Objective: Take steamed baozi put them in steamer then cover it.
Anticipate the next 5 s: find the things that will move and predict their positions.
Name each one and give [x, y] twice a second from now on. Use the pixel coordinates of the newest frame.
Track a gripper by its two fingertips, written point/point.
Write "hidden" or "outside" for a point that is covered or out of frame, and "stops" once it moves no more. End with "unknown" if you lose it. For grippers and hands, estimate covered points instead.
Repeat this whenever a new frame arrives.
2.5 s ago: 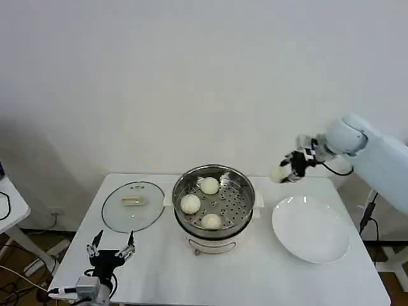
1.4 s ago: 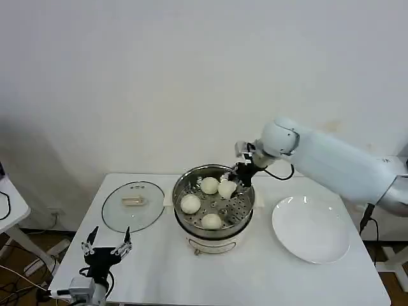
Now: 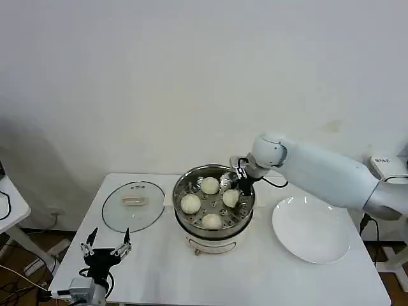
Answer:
robot's left gripper: [100, 223]/[127, 223] [102, 224]/[129, 224] [104, 221]/[130, 222] [105, 221]/[132, 222] [104, 220]/[131, 221] [101, 217]/[127, 222] [121, 211]/[137, 224] [129, 197]/[138, 211] [130, 192]/[136, 206] [132, 186]/[136, 200] [131, 184]/[135, 198]
robot's right gripper: [234, 209]/[229, 190] [237, 200]/[233, 180] [257, 175]/[257, 152] [270, 141]/[285, 120] [295, 158]/[319, 150] [303, 201]/[326, 199] [301, 217]/[324, 216] [301, 220]/[325, 219] [306, 220]/[330, 220] [309, 221]/[334, 222] [314, 221]/[339, 221]

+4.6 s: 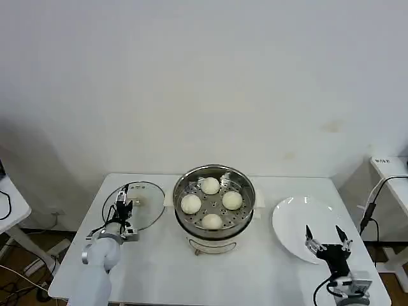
glass lid with cream handle: [133, 207] [133, 207] [134, 206] [134, 206] [133, 205] [129, 204] [115, 201] [114, 194] [142, 180] [168, 174] [188, 182]
robot's left gripper: [131, 185]/[135, 199] [131, 183]/[135, 197] [133, 179]/[137, 193] [136, 187]/[137, 190] [139, 190]/[139, 190] [136, 187]/[136, 187] [121, 183]/[121, 183] [108, 176]/[108, 176] [133, 158]/[133, 158] [185, 152]/[185, 152] [218, 164]/[218, 164]
robot's right gripper: [309, 222]/[334, 222] [314, 220]/[340, 221] [317, 223]/[342, 224] [317, 225]/[342, 226] [319, 226]/[345, 227] [318, 224]/[343, 224] [313, 213]/[337, 213] [304, 209]/[328, 209] [303, 212]/[328, 212] [308, 213]/[333, 213] [312, 209]/[337, 209]

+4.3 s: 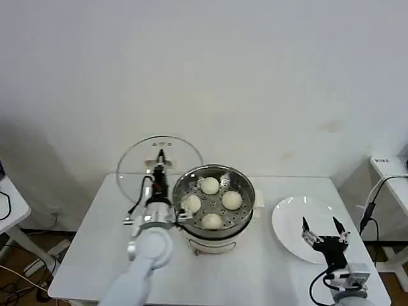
glass lid with cream handle: [159, 171] [180, 179] [200, 186] [213, 192] [213, 196] stops
robot's left gripper: [164, 152]/[164, 152] [209, 161]/[209, 161] [223, 170]/[223, 170] [221, 171]/[221, 171] [222, 175]/[222, 175] [224, 178]/[224, 178] [222, 167]/[222, 184] [222, 167]/[222, 183] [218, 168]/[218, 185] [213, 175]/[215, 192] [179, 172]/[192, 191]
robot's right gripper: [306, 213]/[332, 214] [310, 210]/[336, 211] [314, 207]/[340, 208] [315, 207]/[340, 208] [314, 206]/[340, 207] [315, 206]/[340, 207] [315, 206]/[340, 207] [315, 206]/[341, 207] [316, 207]/[341, 208] [314, 207]/[339, 207] [303, 213]/[327, 213]

